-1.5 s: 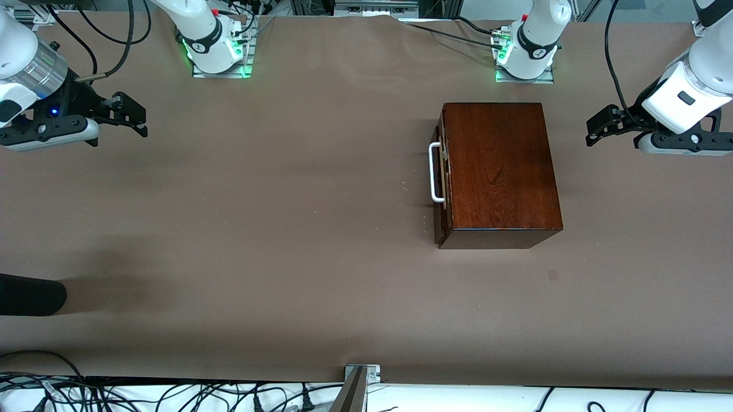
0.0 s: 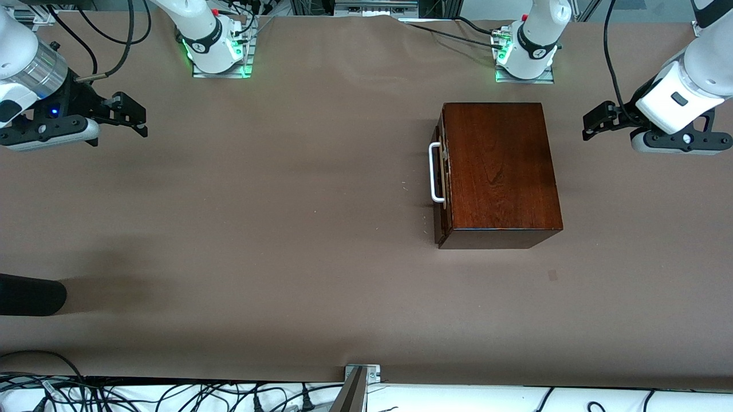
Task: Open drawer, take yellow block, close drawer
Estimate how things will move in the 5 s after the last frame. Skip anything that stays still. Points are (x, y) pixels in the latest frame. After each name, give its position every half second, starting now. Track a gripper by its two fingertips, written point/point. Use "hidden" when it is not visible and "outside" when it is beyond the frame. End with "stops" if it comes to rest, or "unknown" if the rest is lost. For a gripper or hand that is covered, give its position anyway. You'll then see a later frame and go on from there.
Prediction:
wooden drawer with white handle: (488, 173) (488, 173) (488, 173) (488, 173) (488, 173) (488, 173) (485, 173) (472, 173) (458, 173) (450, 173) (448, 173)
yellow block: hidden hidden hidden hidden hidden hidden hidden (438, 158) (430, 158) (423, 158) hidden
robot's left gripper: (587, 133)/(633, 135) (567, 132)/(612, 136) (495, 138)/(538, 143) (420, 154)/(458, 154) (408, 172)/(442, 171) (408, 177)/(441, 175) (401, 178)/(433, 176) (385, 178)/(416, 175) (370, 179)/(402, 176) (357, 178)/(390, 175) (381, 169)/(417, 167)

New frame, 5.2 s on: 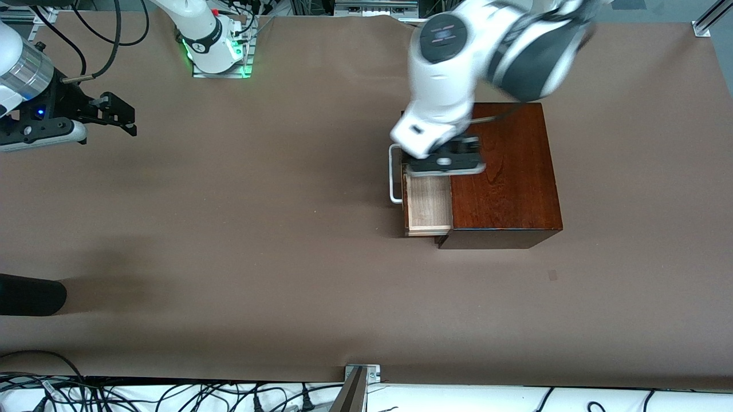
yellow block: hidden hidden hidden (421, 158) (421, 158) (421, 158) (421, 158) (422, 154) (424, 147) (345, 153) (196, 203)
robot's left gripper: (418, 166)/(459, 164) (518, 160)/(564, 165) (588, 155)/(636, 161) (595, 157)/(641, 161) (594, 152)/(640, 155) (594, 149)/(640, 153) (594, 149)/(640, 153) (594, 149)/(640, 153) (593, 149)/(639, 153) (592, 148)/(637, 152) (549, 120)/(592, 136)
robot's right gripper: (87, 140)/(133, 133) (111, 147)/(154, 138) (201, 161)/(237, 138) (374, 135)/(390, 105) (422, 148)/(427, 120) (422, 159)/(422, 132) (423, 166)/(423, 139) (421, 165)/(422, 148) (423, 155)/(424, 139) (338, 156)/(354, 139) (169, 211)/(192, 202)

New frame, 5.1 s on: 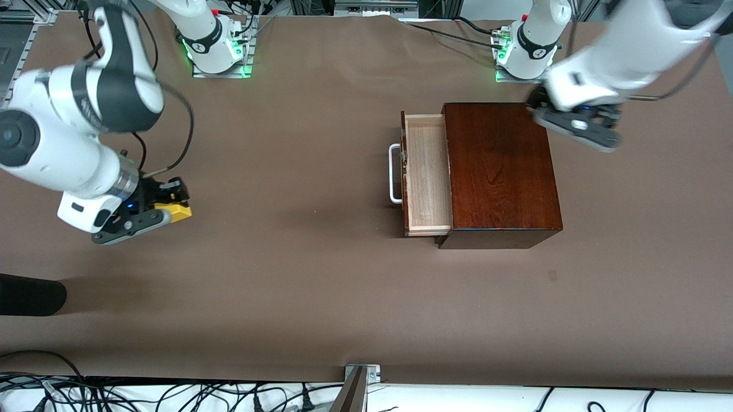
wooden drawer with white handle: (448, 173) (448, 173) (448, 173) (448, 173) (455, 173) (479, 173) (488, 173) stops
yellow block: (174, 211) (192, 205) (202, 203) stops
robot's left gripper: (536, 115)/(577, 133) (424, 91)/(450, 121) (377, 134)/(387, 169) (369, 155)/(366, 186) (392, 153)/(391, 184) (426, 157)/(424, 190) (434, 158)/(432, 191) (437, 144)/(438, 181) (523, 157)/(538, 198) (585, 153)/(618, 189) (598, 143)/(645, 159)
robot's right gripper: (162, 212)/(185, 204) (179, 210)/(197, 207) (194, 204)/(211, 202) (190, 204)/(214, 203) (142, 186)/(179, 182) (101, 166)/(145, 159) (82, 166)/(129, 159) stops

